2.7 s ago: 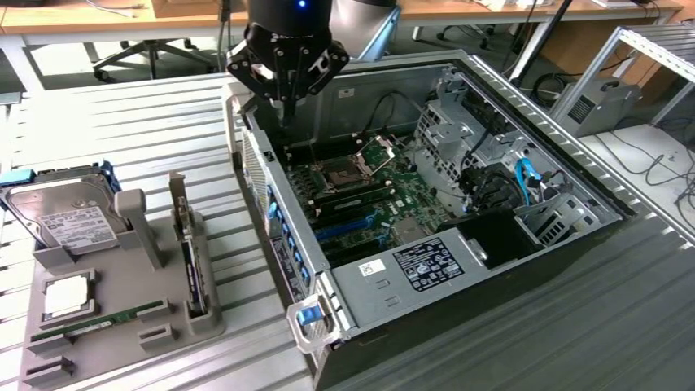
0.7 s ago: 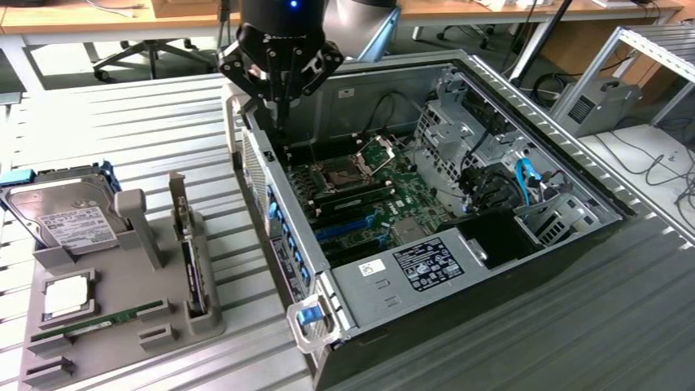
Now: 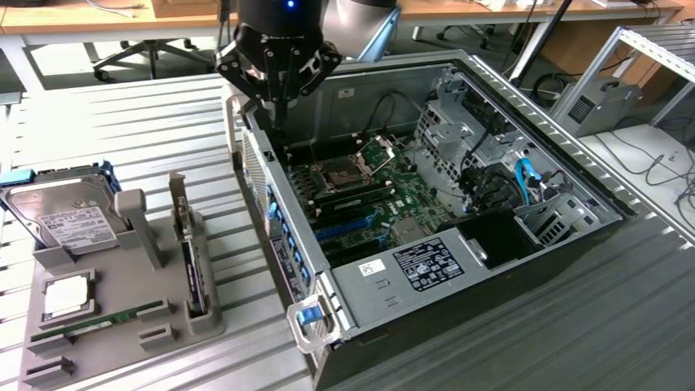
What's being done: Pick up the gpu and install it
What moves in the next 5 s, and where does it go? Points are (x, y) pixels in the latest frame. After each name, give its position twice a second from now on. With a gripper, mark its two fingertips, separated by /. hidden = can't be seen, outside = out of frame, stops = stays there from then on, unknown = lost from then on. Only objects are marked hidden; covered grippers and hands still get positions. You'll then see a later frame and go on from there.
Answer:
gripper: (280, 122)/(279, 122) (279, 122)/(278, 122) (278, 122)/(277, 122) (276, 122)/(275, 123) (274, 123)/(274, 123) (272, 123)/(271, 123) (269, 124)/(268, 124) (267, 124)/(267, 124) (265, 124)/(265, 124) stops

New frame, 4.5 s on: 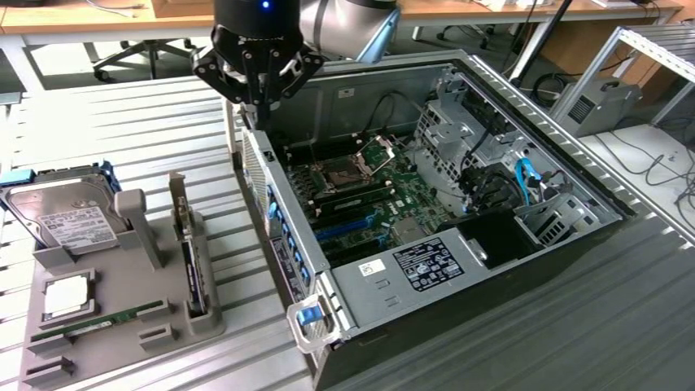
gripper: (263, 125)/(263, 125) (261, 125)/(261, 125) (259, 125)/(259, 125) (258, 126)/(257, 126) (256, 126)/(256, 126) (254, 126)/(254, 126) (252, 126)/(252, 126) (251, 127)/(250, 127) stops

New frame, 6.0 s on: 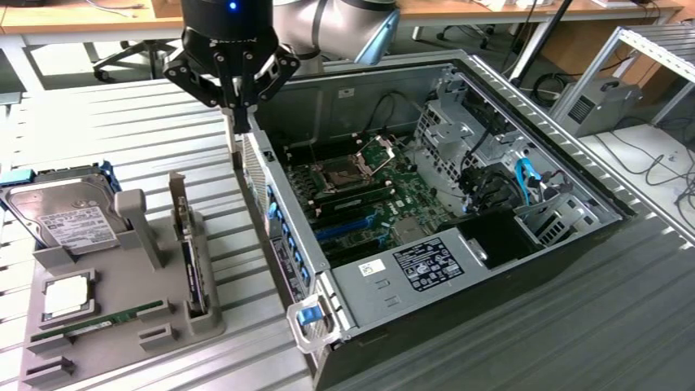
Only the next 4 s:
gripper: (242, 128)/(241, 128) (240, 129)/(239, 129) (237, 129)/(236, 129) (233, 130)/(232, 130) (230, 130)/(229, 130) (228, 130)/(227, 131) (224, 131)/(224, 131) (220, 132)/(219, 132) (216, 133)/(215, 133)

